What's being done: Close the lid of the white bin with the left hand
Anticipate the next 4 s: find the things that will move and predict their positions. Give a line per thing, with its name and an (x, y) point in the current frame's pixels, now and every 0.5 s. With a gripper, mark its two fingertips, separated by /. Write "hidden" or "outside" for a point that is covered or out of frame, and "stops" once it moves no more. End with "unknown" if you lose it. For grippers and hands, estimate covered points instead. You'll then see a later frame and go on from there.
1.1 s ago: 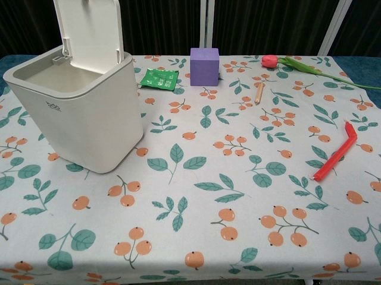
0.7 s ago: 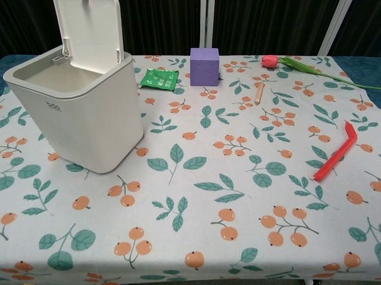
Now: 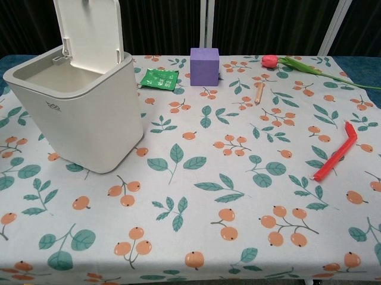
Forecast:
white bin lid: (90, 31) (90, 31) (90, 31) (90, 31) (77, 33) (66, 50) (67, 67) (70, 71) (69, 69)
left gripper: outside outside outside (90, 20)/(101, 10) (74, 25)/(85, 15) (58, 44)/(70, 33) (52, 65)/(64, 52) (55, 75)/(66, 62) outside

